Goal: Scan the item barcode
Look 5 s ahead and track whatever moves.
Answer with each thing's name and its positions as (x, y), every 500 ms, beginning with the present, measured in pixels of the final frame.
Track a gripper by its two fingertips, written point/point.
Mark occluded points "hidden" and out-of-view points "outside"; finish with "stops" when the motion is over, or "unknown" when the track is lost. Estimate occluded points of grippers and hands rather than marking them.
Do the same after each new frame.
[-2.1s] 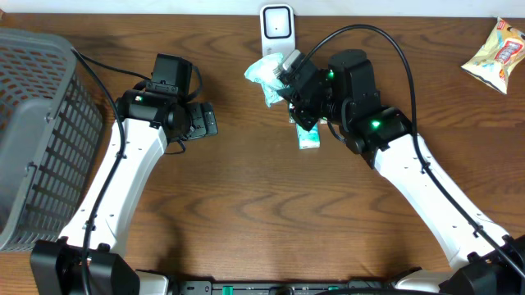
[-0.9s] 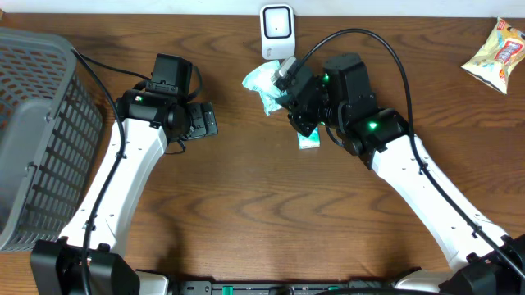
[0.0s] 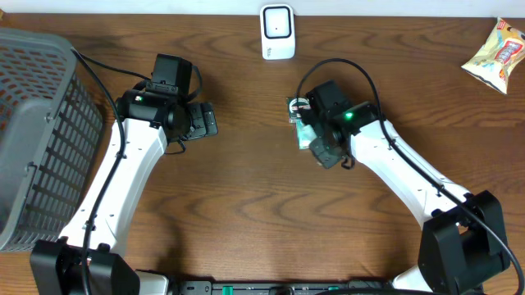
robot's right gripper: (331, 148)/(331, 148) (363, 159)/(363, 159) (352, 172)/(356, 170) (337, 166)/(348, 160) (319, 167)/(342, 153) (339, 170)/(362, 161) (342, 162)/(360, 155) (338, 168)/(354, 161) (348, 166)/(350, 165) (338, 169)/(356, 162) (352, 161)/(352, 161)

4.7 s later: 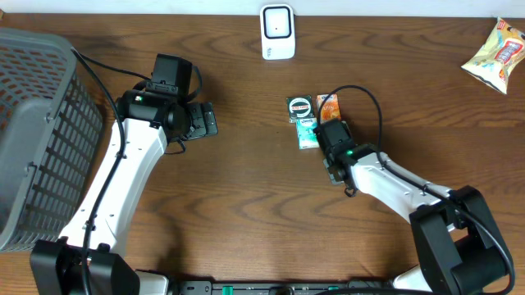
mint green wipes packet: hidden (345, 162) (345, 162) (342, 164) (320, 155) (299, 171) (311, 182) (324, 179) (324, 181) (317, 179) (311, 178)
teal tissue pack: (308, 134) (308, 134) (308, 134) (308, 134) (295, 132) (290, 133) stops
robot's right gripper: (348, 163)/(355, 161) (329, 155)/(329, 155) (330, 162)/(343, 157) (338, 169)/(350, 165) (331, 168)/(331, 168) (289, 175)/(289, 175) (316, 177)/(320, 179) (344, 155)/(358, 158) (324, 175)/(339, 177) (319, 173)/(319, 173) (314, 171)/(327, 173)

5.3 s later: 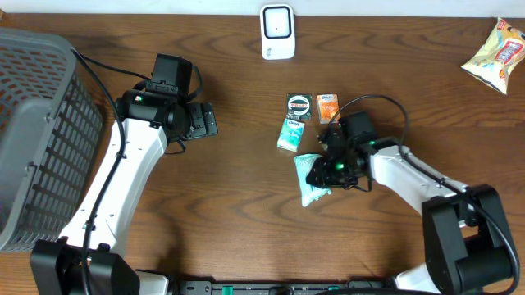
mint green wipes packet: (311, 179) (302, 146) (284, 66) (269, 18) (285, 17) (365, 46) (480, 88) (501, 112) (518, 131) stops
robot's right gripper: (309, 181)/(316, 181) (303, 148)/(303, 148) (285, 62)/(285, 62) (268, 10)/(268, 10) (291, 26)/(291, 26) (317, 31)/(317, 31) (477, 55)/(504, 68) (443, 55)/(472, 72) (347, 78)/(369, 84) (324, 107)/(340, 108) (328, 103)/(342, 103)

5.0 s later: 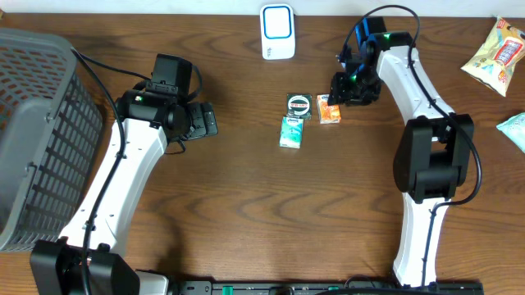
orange tissue pack: (328, 108) (323, 109) (317, 110) (313, 114) (322, 130) (332, 132) (331, 133) (320, 120) (301, 106) (292, 101) (290, 54)
robot's right gripper: (329, 103)/(343, 103) (317, 110)/(331, 107) (328, 116)/(328, 116) (315, 114)/(315, 114) (333, 134)/(334, 135) (349, 116)/(360, 122) (333, 135)/(338, 136) (318, 124)/(318, 124) (301, 108)/(301, 108) (295, 104)/(295, 104) (299, 54)/(299, 54)

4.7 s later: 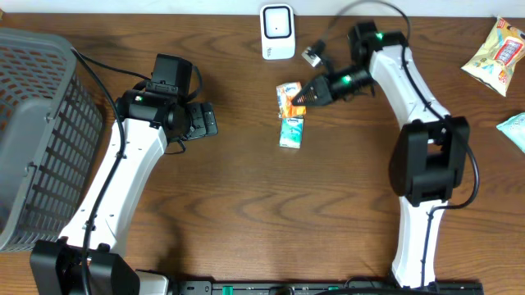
orange tissue pack: (290, 99) (290, 14) hidden hidden hidden (476, 83) (484, 101) stops
robot's right gripper: (295, 100)/(295, 100) (301, 9)/(301, 9) (285, 10)/(285, 10) (286, 20)/(286, 20) (405, 23)/(405, 23) (468, 74)/(510, 79) (401, 56)/(423, 67) (307, 96)/(327, 102) (293, 127)/(318, 128) (292, 127)/(312, 126) (287, 133)/(300, 135)

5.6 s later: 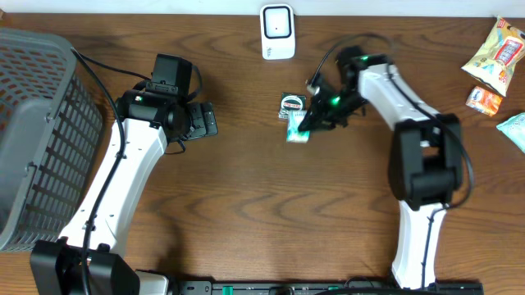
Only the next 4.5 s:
teal tissue pack: (299, 126) (289, 105) (281, 89) (286, 94) (289, 97) hidden hidden hidden hidden (454, 81)
robot's right gripper: (301, 128)/(301, 128) (289, 98)/(289, 98) (280, 93)/(280, 93) (281, 97)/(281, 97) (304, 57)/(304, 57) (294, 15)/(294, 15) (286, 20)/(286, 20) (308, 14)/(308, 14) (446, 41)/(446, 41) (470, 73)/(510, 83)

